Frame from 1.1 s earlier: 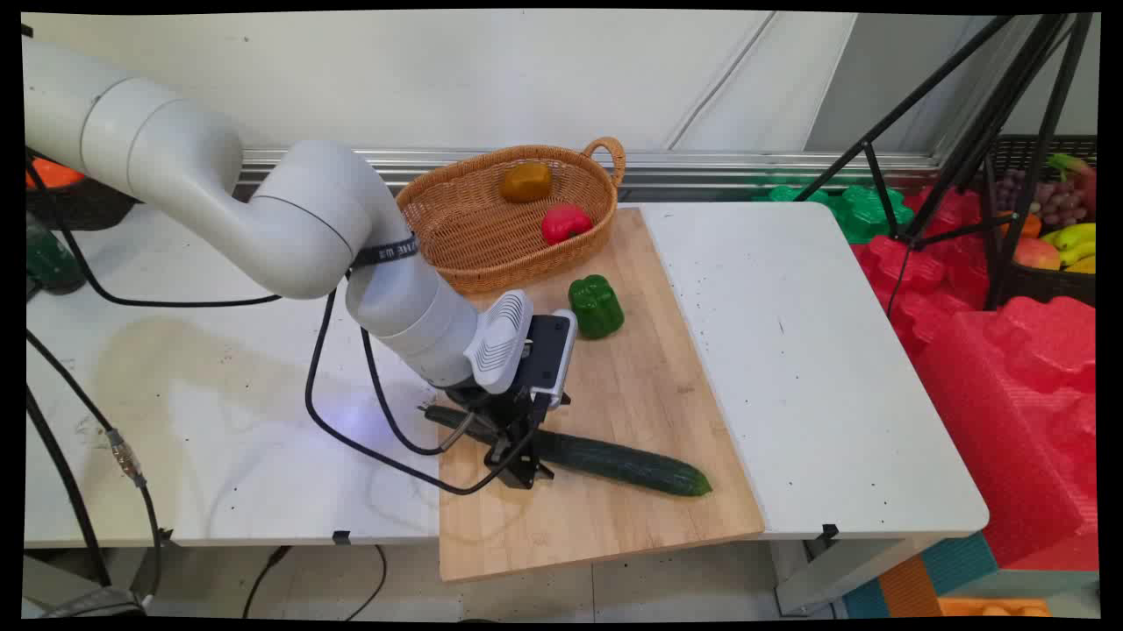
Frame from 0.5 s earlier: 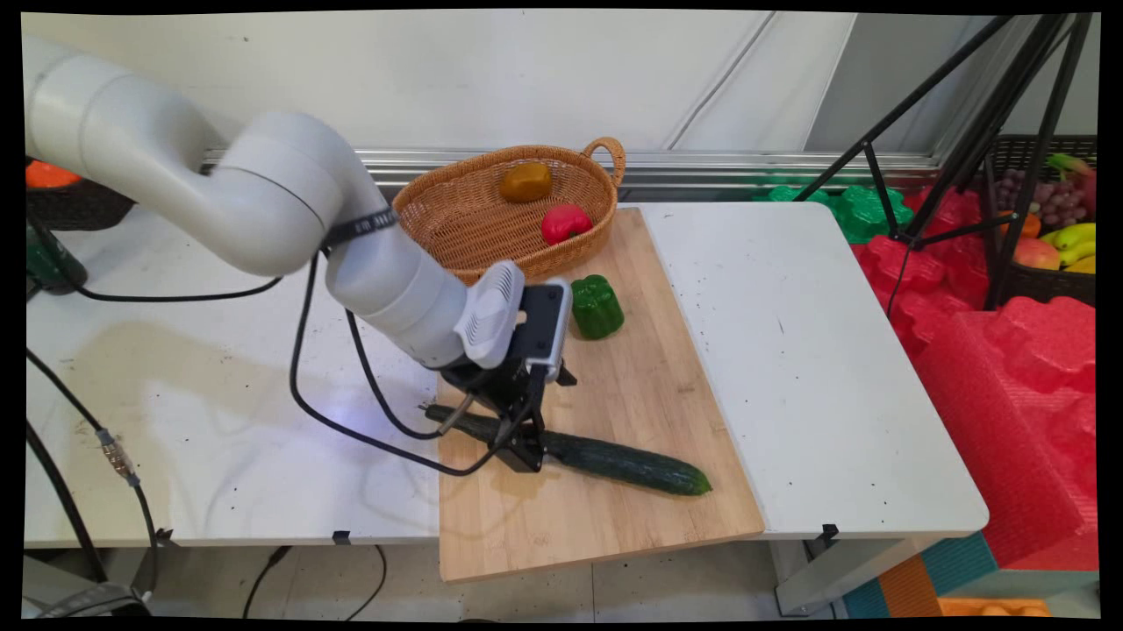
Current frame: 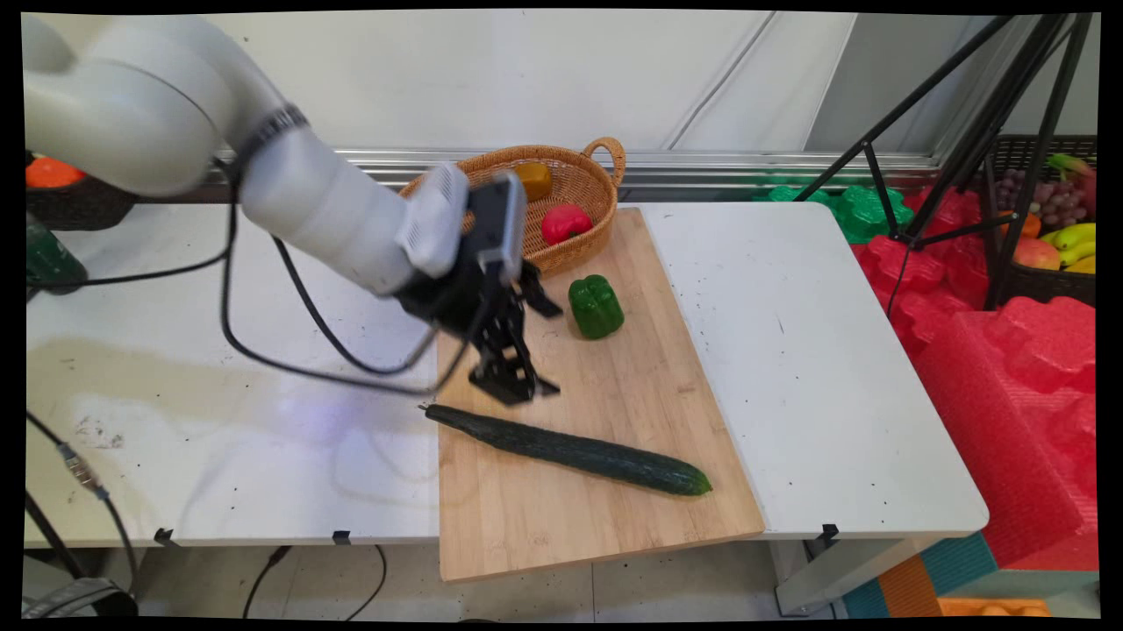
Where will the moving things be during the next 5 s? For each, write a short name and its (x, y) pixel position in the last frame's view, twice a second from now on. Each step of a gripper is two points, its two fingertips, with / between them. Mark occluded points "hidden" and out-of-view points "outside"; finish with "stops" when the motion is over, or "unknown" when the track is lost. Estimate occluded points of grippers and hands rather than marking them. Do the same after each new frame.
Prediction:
brown kiwi fruit: (525, 182) (525, 182) (525, 182) (525, 182) (525, 182) (525, 182) (525, 182) (527, 182) (530, 170) (531, 145) (534, 153)
black robot gripper: (556, 391)/(560, 314) (539, 286)/(525, 220) (521, 186)/(497, 131) (523, 180)/(503, 135) (524, 174)/(510, 139) (530, 181)/(517, 149) (539, 198)/(525, 165) (537, 194)/(528, 169) (539, 182)/(530, 158) (545, 157)/(533, 132) (553, 164)/(539, 139)

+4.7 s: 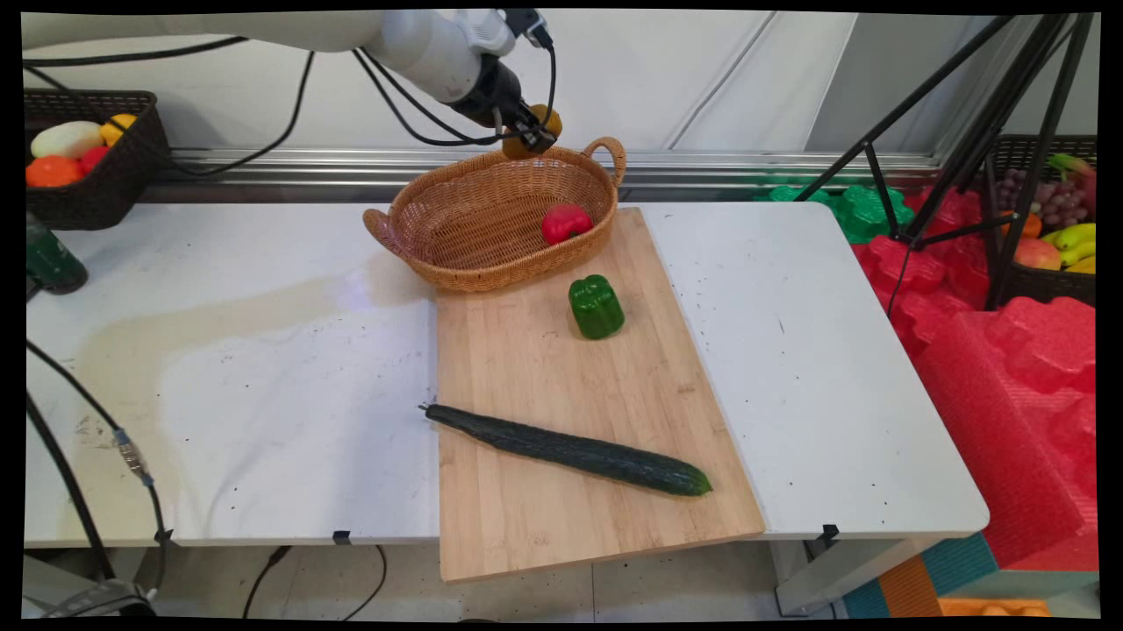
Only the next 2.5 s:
brown kiwi fruit: (532, 133) (537, 171) (542, 246) (548, 307) (554, 332) (560, 358)
black robot gripper: (549, 144)/(535, 119) (556, 182)/(542, 155) (559, 262)/(549, 232) (563, 326)/(556, 294) (569, 353)/(562, 318) (575, 380)/(568, 343)

